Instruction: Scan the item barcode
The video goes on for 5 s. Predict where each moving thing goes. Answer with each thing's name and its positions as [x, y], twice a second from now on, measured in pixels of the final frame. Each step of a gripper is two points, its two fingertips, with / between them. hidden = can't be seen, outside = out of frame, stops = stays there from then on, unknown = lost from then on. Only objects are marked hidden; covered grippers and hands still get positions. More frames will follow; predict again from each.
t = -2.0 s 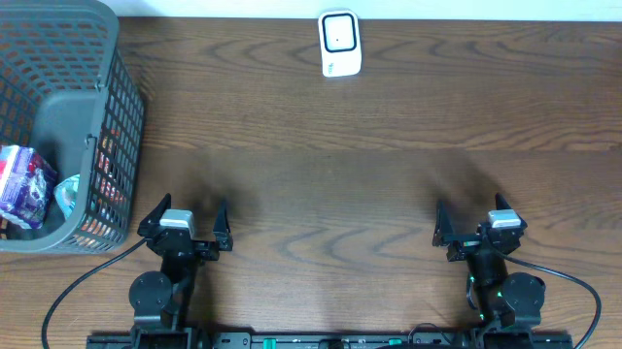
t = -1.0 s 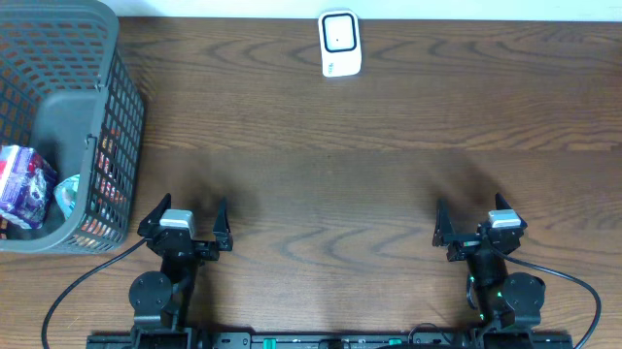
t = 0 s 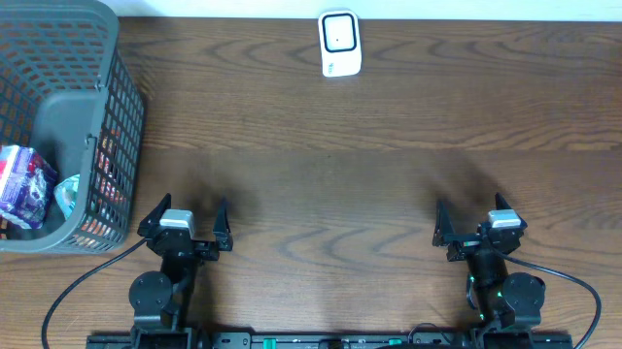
robot's left gripper: [172, 195]/[223, 201] [194, 195]/[241, 207] [203, 193]/[246, 235] [153, 156]/[215, 210] [182, 131]/[243, 182] [61, 78]/[154, 95] outside/[23, 21] outside outside/[4, 119] outside/[43, 147] outside/[45, 150]

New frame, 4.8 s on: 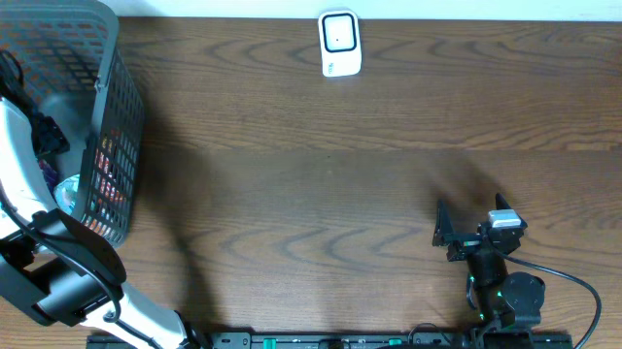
purple and red packet: [24, 186] [24, 186] hidden hidden hidden [108, 42] [226, 86] [260, 119] [264, 130] hidden hidden
robot's left gripper: outside/[47, 153] outside/[42, 153] outside/[44, 163] [22, 169]/[26, 168] outside [89, 33]/[94, 32] [227, 88]/[231, 88] [257, 110]/[260, 110] [253, 117]/[257, 116] [277, 136]/[280, 136] [287, 138]/[318, 143]

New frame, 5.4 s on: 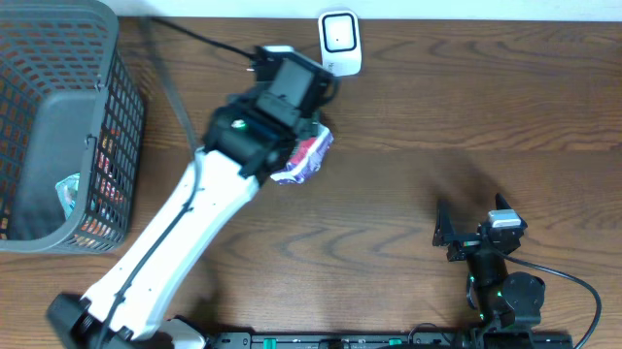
purple and red packet: [300, 151] [328, 178] [328, 178] [328, 178] [331, 181] [332, 175] [328, 156] [331, 151] stops
robot's left gripper: [246, 105]/[297, 104] [257, 143]/[303, 146] [272, 166]/[313, 175] [270, 154]/[310, 160] [282, 173]/[318, 179] [309, 177]/[312, 177] [296, 163]/[301, 159] [308, 157]/[324, 146] [283, 135]/[309, 124] [298, 143]/[312, 141] [310, 146]/[330, 147]

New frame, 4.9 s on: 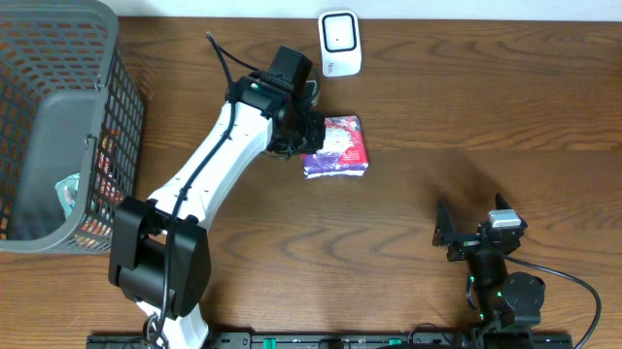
robot's left gripper: [314, 145]/[320, 145] [317, 135]/[344, 139] [313, 139]/[339, 144] [312, 135]/[339, 139] [279, 83]/[322, 89] [108, 29]/[163, 13] outside outside/[5, 150] [23, 185]/[59, 157] [50, 194]/[80, 171] [71, 214]/[100, 193]

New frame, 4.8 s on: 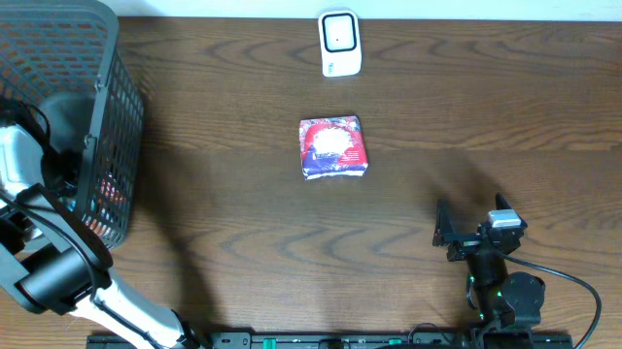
purple and red packet: [333, 147] [333, 147] [333, 147] [333, 147] [333, 147] [333, 147] [333, 147] [344, 147] stops
small teal packet: [70, 196] hidden [35, 159] [64, 73] [237, 85] [287, 135] [282, 152] [304, 144] [305, 142] [291, 140] [292, 140]
robot's left gripper: [63, 206]/[93, 184] [84, 204]/[88, 201] [27, 151]/[29, 146] [84, 74]/[87, 69] [245, 94]/[250, 93] [283, 142]/[288, 142] [278, 158]/[283, 157] [304, 146]/[308, 145] [305, 145]/[309, 144] [288, 144]/[293, 144] [280, 145]/[306, 143]

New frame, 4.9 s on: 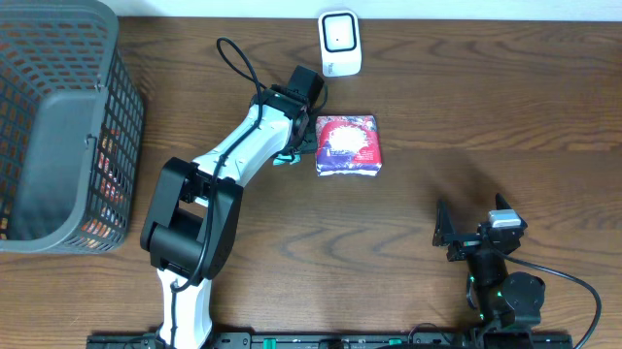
red-orange snack packet: [108, 167] [108, 167] hidden hidden hidden [108, 167] [108, 167] [108, 167] hidden hidden [47, 134]
robot's left gripper: [281, 145]/[305, 143] [269, 120]/[297, 116] [176, 75]/[217, 61] [80, 90]/[119, 64] [41, 111]/[82, 78] [16, 178]/[48, 139] [42, 188]/[76, 155] [73, 182]/[109, 156] [102, 190]/[120, 178] [108, 179]/[109, 178] [28, 114]/[30, 112]

